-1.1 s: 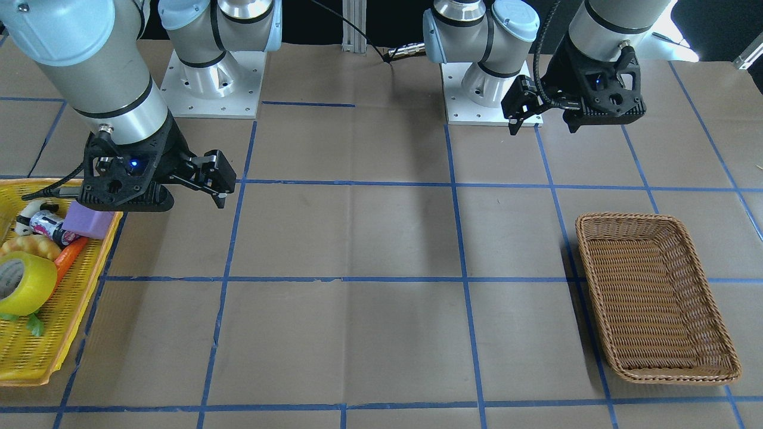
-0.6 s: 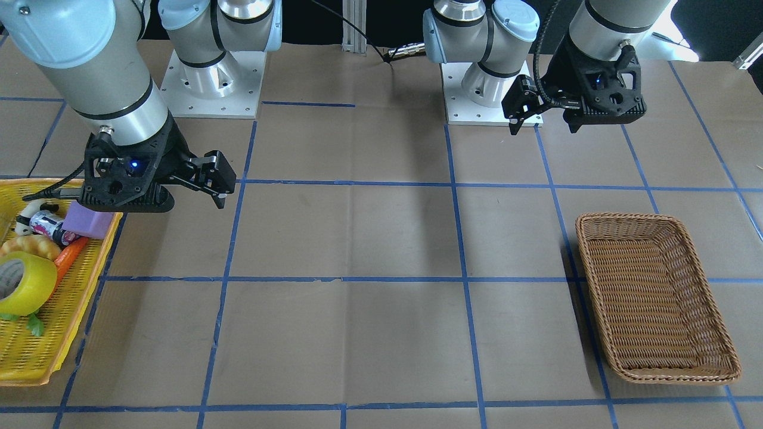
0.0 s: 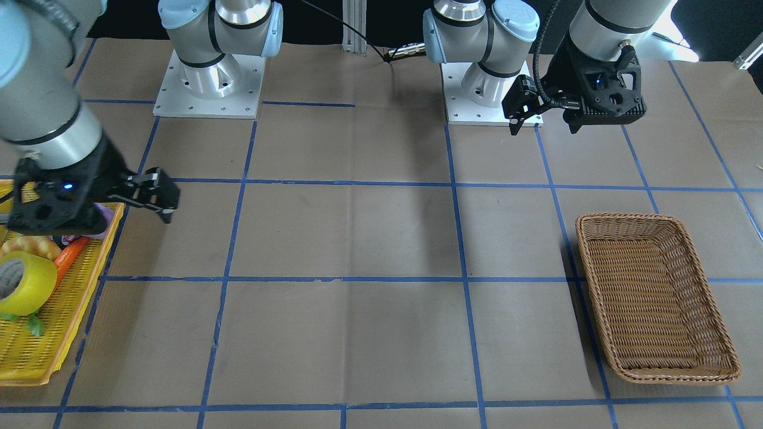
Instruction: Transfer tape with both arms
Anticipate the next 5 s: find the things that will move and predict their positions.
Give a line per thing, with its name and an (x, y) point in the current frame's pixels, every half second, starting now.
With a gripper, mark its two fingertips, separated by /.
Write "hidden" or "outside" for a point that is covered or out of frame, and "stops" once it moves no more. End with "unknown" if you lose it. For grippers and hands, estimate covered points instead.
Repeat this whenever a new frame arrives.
yellow tape roll: (21, 284) (21, 284) (21, 284) (21, 284) (23, 284) (36, 279) (90, 256) (166, 245) (262, 244) (358, 242) (386, 242)
robot's left gripper: (569, 133)/(514, 133) (569, 134)/(514, 134) (569, 135)/(514, 136) (568, 136)/(514, 136) (570, 139)/(515, 140) (570, 140)/(516, 140) (571, 141)/(516, 142) (572, 142)/(517, 142) (572, 142)/(516, 142) (571, 146)/(517, 147) (544, 167)/(495, 171)
robot's right gripper: (174, 215)/(111, 217) (68, 248)/(11, 253) (41, 272)/outside (48, 267)/(3, 284) (56, 263)/(19, 277) (41, 269)/(31, 272) (53, 248)/(41, 250) (237, 215)/(225, 216) (363, 220)/(353, 219) (410, 230)/(397, 228) (371, 241)/(322, 236)

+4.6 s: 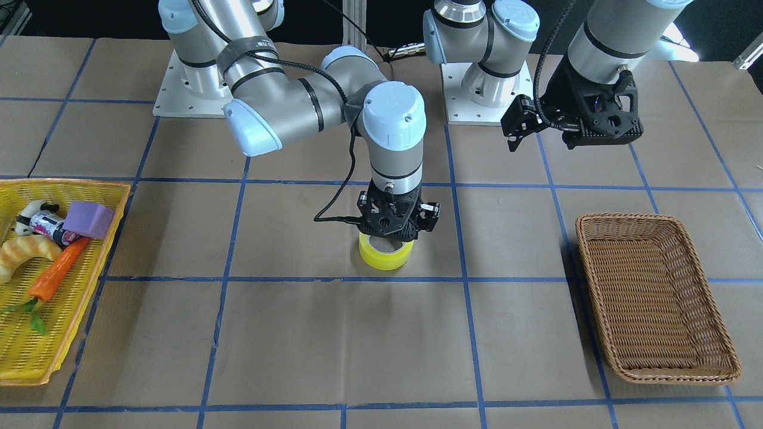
yellow tape roll: (386, 242) (386, 242) (386, 242) (389, 244) (410, 254) (556, 265) (612, 281) (662, 298) stops
robot's left gripper: (567, 149)/(513, 150) (520, 183)/(474, 189) (441, 230)/(401, 240) (410, 250)/(382, 255) (428, 261)/(418, 263) (575, 280)/(565, 280) (690, 302)/(679, 300) (699, 293)/(671, 289) (619, 232)/(568, 233) (541, 179)/(485, 176) (540, 168)/(485, 165)
robot's right gripper: (411, 233)/(387, 228) (336, 239)/(283, 235) (237, 209)/(178, 209) (223, 204)/(164, 204) (215, 201)/(155, 199) (221, 198)/(161, 197) stops

